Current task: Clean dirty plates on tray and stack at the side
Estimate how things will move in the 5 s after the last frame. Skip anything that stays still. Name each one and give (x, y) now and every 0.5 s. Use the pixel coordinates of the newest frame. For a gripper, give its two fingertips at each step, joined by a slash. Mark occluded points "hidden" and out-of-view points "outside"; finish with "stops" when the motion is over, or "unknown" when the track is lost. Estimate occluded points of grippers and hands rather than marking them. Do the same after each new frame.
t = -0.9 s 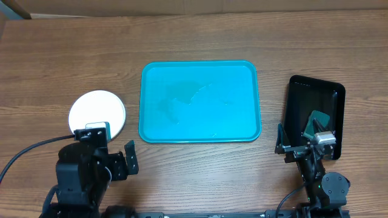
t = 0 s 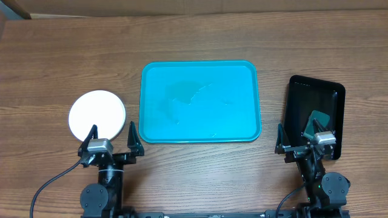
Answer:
robot's left gripper: (97, 126)/(131, 123) (108, 130)/(139, 128) stops

